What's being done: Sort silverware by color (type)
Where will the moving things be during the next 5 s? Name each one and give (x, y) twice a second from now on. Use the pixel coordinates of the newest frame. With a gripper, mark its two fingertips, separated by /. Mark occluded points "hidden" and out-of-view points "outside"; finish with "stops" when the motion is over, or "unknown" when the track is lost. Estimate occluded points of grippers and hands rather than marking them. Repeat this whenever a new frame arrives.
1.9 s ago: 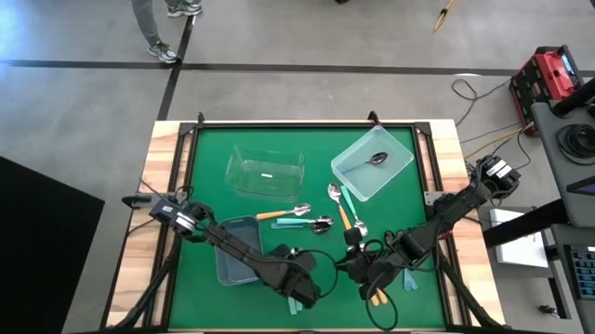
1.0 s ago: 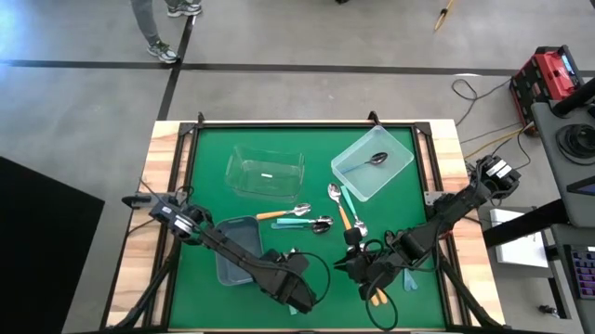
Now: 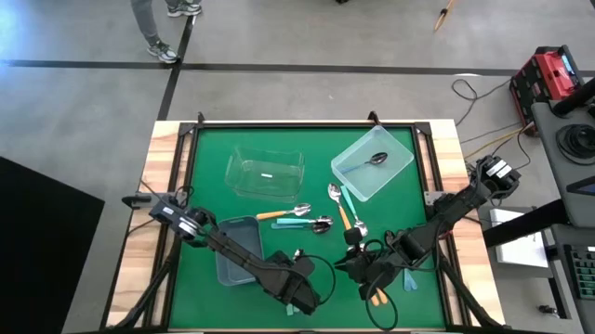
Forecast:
teal-handled spoon: (297, 279) (297, 279) (295, 280) (298, 281) (305, 283) (309, 286) stops
teal-handled spoon: (290, 283) (289, 283) (285, 284) (279, 283) (273, 279) (269, 276) stops
robot's left gripper: (296, 272)/(303, 281) (296, 272)/(303, 281) (300, 274)/(303, 278) (304, 274)/(304, 275) (303, 262)/(303, 262) (302, 260)/(302, 260) (312, 289)/(312, 289) (318, 296)/(318, 296) (314, 291)/(314, 291) (312, 283)/(314, 290) (309, 279)/(313, 292)
robot's right gripper: (334, 267)/(334, 265) (334, 267)/(334, 265) (334, 267)/(334, 265) (334, 267)/(334, 265) (335, 266)/(335, 265) (335, 266)/(335, 264) (336, 268)/(336, 267) (344, 281)/(343, 280) (343, 281)/(343, 280) (343, 280)/(342, 278) (341, 275)/(340, 273)

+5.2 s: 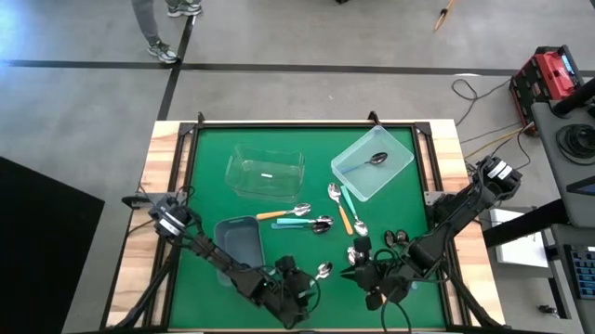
teal-handled spoon: (310, 285) (309, 284) (305, 283) (305, 280) (301, 268) (278, 228) (261, 189) (258, 169) (255, 163) (254, 160) (257, 164)
robot's left gripper: (311, 280)/(315, 293) (311, 277)/(314, 289) (311, 278)/(312, 280) (313, 277)/(314, 279) (308, 265)/(308, 267) (285, 225)/(285, 227) (268, 185)/(268, 187) (265, 167)/(265, 169) (262, 156)/(262, 158) (261, 160)/(261, 161) (261, 165)/(261, 166)
robot's right gripper: (341, 275)/(340, 274) (341, 275)/(340, 274) (341, 275)/(340, 273) (339, 271)/(339, 269) (335, 272)/(334, 270) (319, 241)/(319, 240) (301, 203)/(302, 201) (306, 196)/(306, 194) stops

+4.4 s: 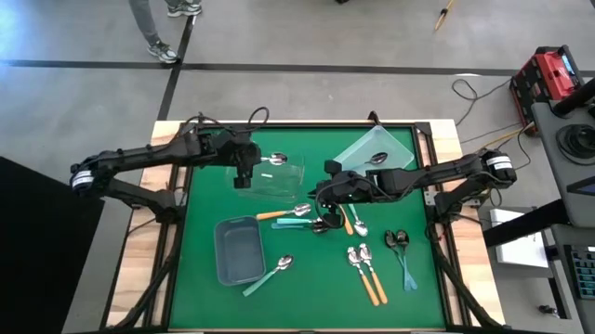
teal-handled spoon: (253, 159) (256, 163) (260, 168) (264, 171) (261, 169) (260, 168) (260, 167) stops
robot's left gripper: (260, 158)/(260, 160) (261, 163)/(260, 165) (267, 168)/(267, 170) (271, 171)/(271, 172) (267, 168)/(267, 170) (267, 167)/(267, 169) stops

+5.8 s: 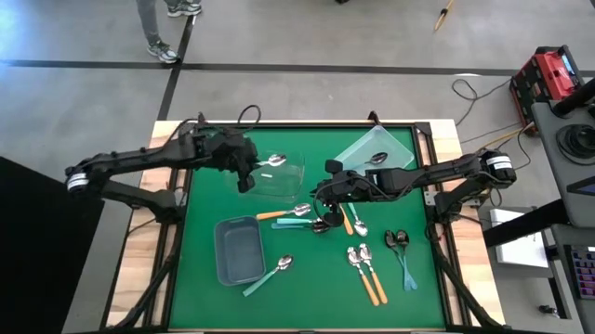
teal-handled spoon: (253, 165) (242, 214) (237, 247) (229, 254) (232, 253) (237, 252) (239, 253) stops
robot's left gripper: (260, 163)/(260, 165) (247, 214)/(248, 215) (241, 250)/(242, 251) (226, 250)/(228, 251) (231, 247)/(233, 248) (235, 244)/(237, 246) (235, 243)/(238, 245) (236, 243)/(240, 245) (250, 227)/(251, 229) (260, 199)/(260, 199) (258, 170)/(258, 170)
robot's right gripper: (310, 195)/(310, 194) (311, 195)/(311, 194) (310, 195)/(310, 194) (310, 195)/(310, 194) (310, 196)/(311, 194) (311, 196)/(311, 195) (311, 196)/(311, 195) (311, 196)/(311, 195) (311, 196)/(312, 195) (315, 208)/(315, 207) (317, 211)/(318, 210)

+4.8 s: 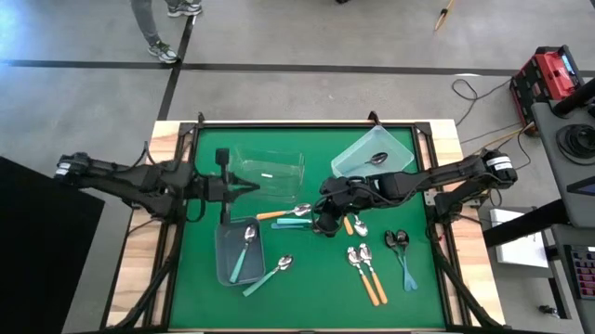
orange-handled spoon: (340, 208) (340, 208) (340, 208) (340, 208) (340, 208) (339, 208) (337, 209) (335, 210) (330, 201) (322, 185) (293, 160)
robot's left gripper: (260, 186)/(260, 186) (256, 151)/(256, 151) (259, 144)/(259, 144) (257, 141)/(257, 141) (257, 141)/(257, 141) (257, 141)/(257, 141) (257, 141)/(257, 141) (257, 141)/(257, 141) (257, 141)/(257, 141) (254, 149)/(254, 149) (231, 147)/(231, 147)
robot's right gripper: (313, 210)/(314, 209) (333, 208)/(333, 208) (342, 208)/(343, 208) (341, 208)/(342, 207) (335, 209)/(342, 203) (334, 208)/(341, 202) (335, 213)/(341, 208) (337, 214)/(340, 212) (331, 212)/(333, 211) (330, 195)/(331, 193) (284, 156)/(285, 154)

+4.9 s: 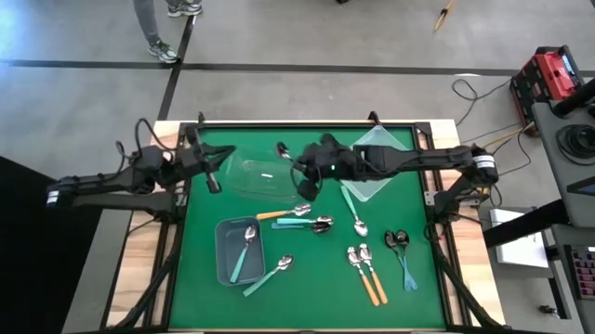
orange-handled spoon: (298, 163) (271, 147) (267, 162) (273, 170) (275, 173) (275, 172) (274, 170) stops
robot's left gripper: (235, 147)/(235, 147) (215, 146)/(215, 146) (211, 146)/(211, 146) (212, 146)/(212, 146) (217, 149)/(217, 149) (243, 152)/(246, 159) (247, 149)/(254, 159) (252, 150)/(259, 158) (255, 152)/(255, 152) stops
robot's right gripper: (294, 164)/(295, 162) (263, 145)/(263, 143) (262, 161)/(262, 159) (271, 171)/(271, 169) (274, 173)/(275, 171) (274, 170)/(274, 168) (272, 166)/(272, 164) (270, 167)/(271, 165) (270, 166)/(271, 164) (269, 168)/(271, 163) (272, 166)/(275, 156)

